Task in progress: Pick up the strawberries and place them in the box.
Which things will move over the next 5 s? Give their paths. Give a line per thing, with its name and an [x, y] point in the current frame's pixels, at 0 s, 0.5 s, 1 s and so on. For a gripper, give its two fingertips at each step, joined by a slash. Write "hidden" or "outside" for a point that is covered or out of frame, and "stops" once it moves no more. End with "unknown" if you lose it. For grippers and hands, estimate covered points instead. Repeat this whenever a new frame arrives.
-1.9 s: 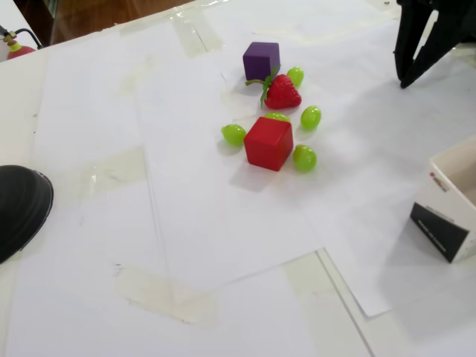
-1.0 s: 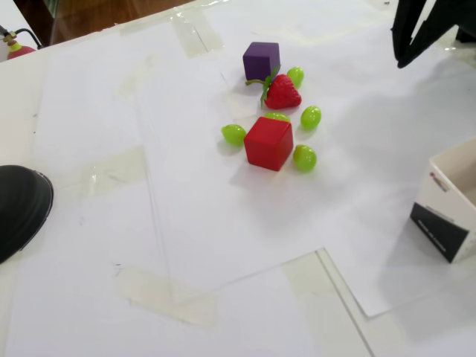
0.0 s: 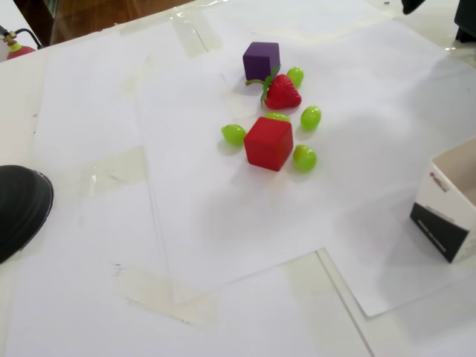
red strawberry with green leaves: [280, 91] [280, 91] [280, 91] [280, 91] [280, 91] [280, 91] [278, 90] [435, 49] [430, 62] stops
black robot gripper: [404, 7]/[407, 13] outside [318, 51]/[321, 59] [280, 80]/[282, 92] [276, 79]/[280, 104] [274, 79]/[278, 111] [273, 82]/[274, 111] [280, 98]/[280, 114] [291, 46]/[309, 81] [383, 0]/[416, 5] [390, 13]/[428, 30]

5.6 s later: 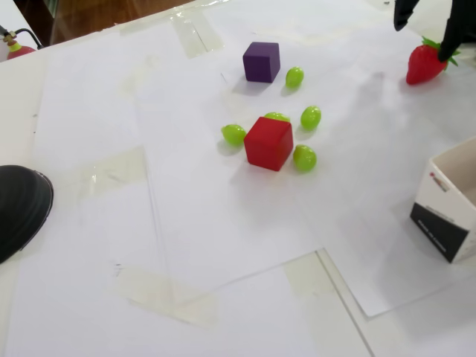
red strawberry with green leaves: [430, 62] [430, 62] [429, 62] [436, 61] [438, 59] [439, 59] [439, 59] [439, 59] [441, 57] [432, 44] [397, 16]
black robot gripper: [398, 29]/[443, 60] [399, 50]/[441, 80] [407, 59]/[440, 81] [414, 65]/[441, 81] [416, 58]/[447, 77] [419, 37]/[461, 64] [415, 46]/[456, 73] [420, 54]/[455, 76] [427, 58]/[455, 74] [416, 45]/[446, 62] [377, 18]/[414, 34]

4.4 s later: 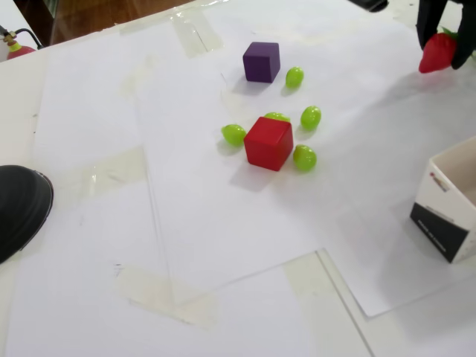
red strawberry with green leaves: [441, 51] [394, 16] [406, 16] [474, 71] hidden hidden [475, 174] stops
black robot gripper: [426, 51]/[455, 68] [376, 18]/[410, 34] [379, 20]/[428, 35] [441, 82]/[475, 93] [475, 115]/[475, 130] [469, 132]/[475, 149] [437, 130]/[468, 152] [407, 94]/[428, 110] [378, 57]/[387, 68] [367, 42]/[370, 50] [383, 61]/[386, 68]

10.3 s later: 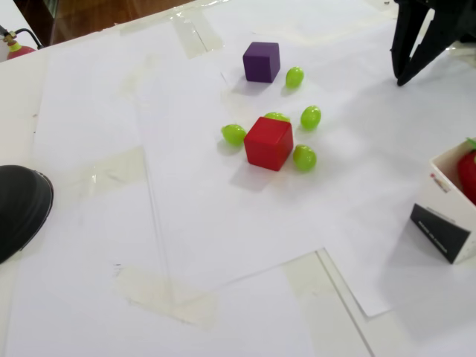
black robot gripper: [396, 77]/[400, 85] [396, 77]/[400, 85] [396, 77]/[400, 85] [396, 77]/[400, 85] [396, 77]/[399, 84] [396, 77]/[399, 84] [393, 70]/[396, 77] [377, 37]/[379, 46] [328, 22]/[338, 34] [293, 45]/[333, 72] [280, 67]/[322, 95]

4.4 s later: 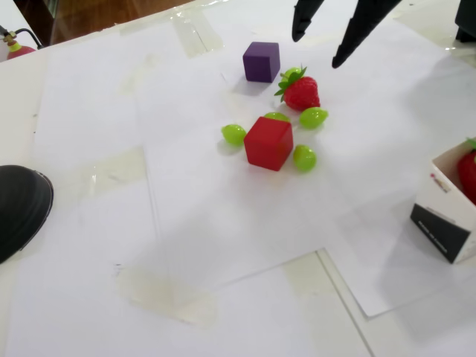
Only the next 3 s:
red strawberry with green leaves: [300, 92] [299, 92] [299, 91] [308, 87] [316, 82] [318, 92] [320, 92]
green grape: [313, 118] [308, 122] [303, 126] stops
black robot gripper: [296, 40]/[335, 67] [282, 62]/[324, 90] [269, 85]/[313, 114] [285, 81]/[325, 109] [302, 77]/[338, 103] [311, 80]/[338, 106] [288, 87]/[331, 115]

